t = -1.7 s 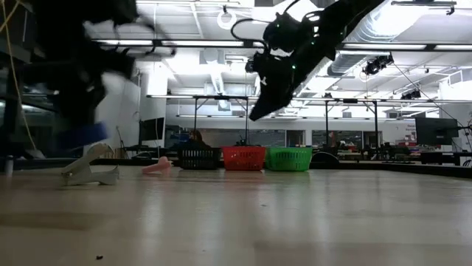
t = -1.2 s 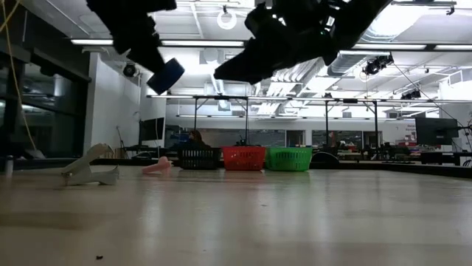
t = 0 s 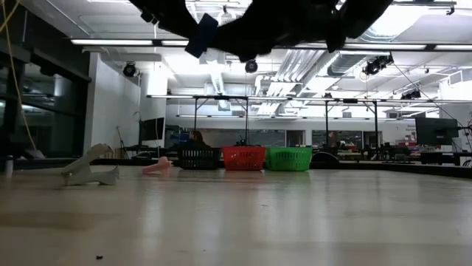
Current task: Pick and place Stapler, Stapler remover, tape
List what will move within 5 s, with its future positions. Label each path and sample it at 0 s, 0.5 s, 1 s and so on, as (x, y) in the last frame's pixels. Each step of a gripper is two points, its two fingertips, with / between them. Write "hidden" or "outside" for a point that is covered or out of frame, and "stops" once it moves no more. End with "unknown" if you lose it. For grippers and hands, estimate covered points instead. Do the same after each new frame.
blue tape roll: (201, 35) (205, 30) (209, 25) (241, 67) (270, 98) (292, 118) (297, 130) (298, 138) (297, 137) (299, 141) (301, 145)
robot's left gripper: (204, 40)/(205, 40) (211, 31)/(212, 31) (212, 33)/(213, 31) (191, 53)/(192, 55) (148, 74)/(151, 82) (127, 87)/(132, 96) (126, 94)/(131, 102) stops
robot's right gripper: (205, 30)/(202, 37) (207, 3)/(203, 12) (205, 12)/(204, 14) (221, 64)/(221, 66) (269, 99)/(270, 100) (288, 116)/(289, 118) (291, 126)/(291, 127) (293, 136)/(294, 137) (292, 137)/(292, 138) (292, 138)/(295, 140) (293, 139)/(296, 141)

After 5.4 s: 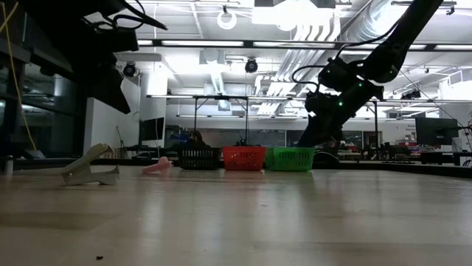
blue tape roll: (303, 148) (301, 153) (298, 159) stops
robot's left gripper: (126, 99)/(129, 107) (125, 100)/(129, 108) (125, 100)/(129, 108) (129, 100)/(133, 107) (147, 118)/(149, 123) (148, 143)/(147, 148) (147, 146)/(147, 150) (142, 149)/(139, 155) (139, 167)/(132, 174) (156, 166)/(153, 170) (158, 173)/(156, 176)
robot's right gripper: (297, 144)/(301, 147) (297, 132)/(302, 135) (295, 115)/(300, 119) (280, 102)/(282, 108) (268, 73)/(267, 81) (270, 77)/(269, 83) (274, 88)/(273, 92) (274, 89)/(274, 92) stops

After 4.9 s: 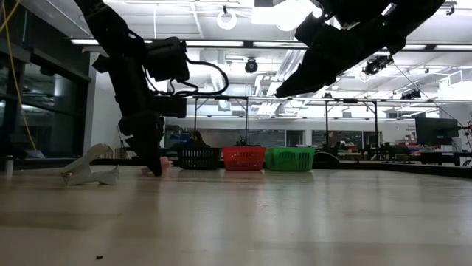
pink staple remover: (157, 167) (171, 155) (186, 142) (200, 130) (202, 128) (204, 143) (201, 150) hidden hidden hidden hidden
robot's left gripper: (158, 173)/(156, 176) (161, 172)/(160, 173) (183, 141)/(183, 143) (198, 129)/(200, 130) (199, 131)/(203, 131) (204, 143)/(208, 143) (200, 146)/(203, 147) (200, 146)/(206, 147) (197, 144)/(204, 145) (191, 135)/(197, 134) (179, 139)/(185, 139)

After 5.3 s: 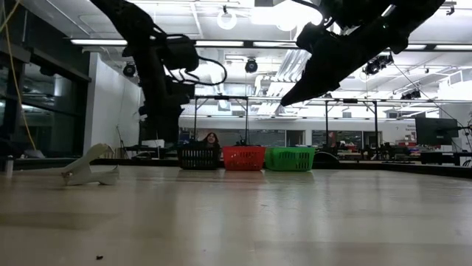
white staple remover: (90, 167) (90, 167) (90, 167) (90, 167) (90, 167) (90, 167) (93, 167) (125, 151) (157, 142) (188, 136) (202, 136)
robot's left gripper: (168, 141)/(174, 142) (138, 139)/(144, 138) (85, 156)/(83, 151) (59, 160)/(46, 153) (77, 146)/(65, 137) (85, 165)/(73, 158) (92, 169)/(87, 166) (116, 156)/(116, 156) (176, 133)/(177, 134) (192, 123)/(194, 123) (194, 140)/(195, 140)
robot's right gripper: (280, 101)/(280, 103) (280, 101)/(280, 103) (281, 101)/(281, 104) (282, 102)/(282, 105) (284, 102)/(283, 106) (293, 112)/(291, 115) (293, 112)/(290, 115) (292, 111)/(290, 114) (292, 111)/(290, 115) (296, 121)/(293, 124) (296, 120)/(293, 123)

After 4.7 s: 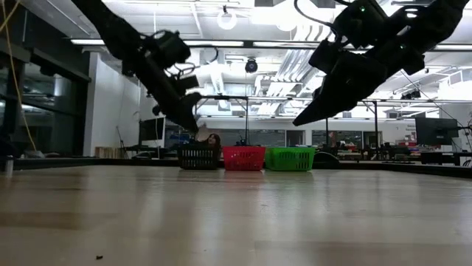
robot's left gripper: (194, 130)/(196, 130) (196, 139)/(199, 139) (191, 130)/(198, 128) (140, 112)/(147, 108) (62, 99)/(68, 90) outside outside outside outside outside outside
robot's right gripper: (295, 120)/(293, 123) (296, 120)/(293, 123) (300, 123)/(296, 127) (301, 125)/(298, 129) (302, 125)/(299, 129) (303, 125)/(299, 129) (301, 123)/(298, 128) (298, 118)/(294, 122) stops

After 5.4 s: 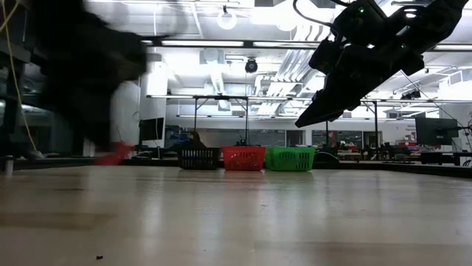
red stapler: (112, 154) (157, 146) (202, 139) (237, 133) hidden hidden hidden hidden hidden hidden hidden
robot's left gripper: (100, 141)/(105, 139) (213, 113)/(217, 112) (233, 112)/(237, 110) (234, 133)/(238, 132) (233, 133)/(239, 131) (229, 120)/(234, 117) (182, 80)/(183, 73) (121, 61)/(115, 51) (91, 23)/(74, 10) (104, 50)/(89, 41) (120, 72)/(111, 64)
robot's right gripper: (299, 118)/(295, 124) (299, 119)/(295, 124) (296, 120)/(295, 125) (294, 119)/(294, 124) (292, 117)/(294, 124) (296, 112)/(296, 122) (337, 58)/(330, 72) (351, 39)/(343, 53) (360, 40)/(350, 55) (366, 37)/(353, 52) (366, 38)/(353, 53)

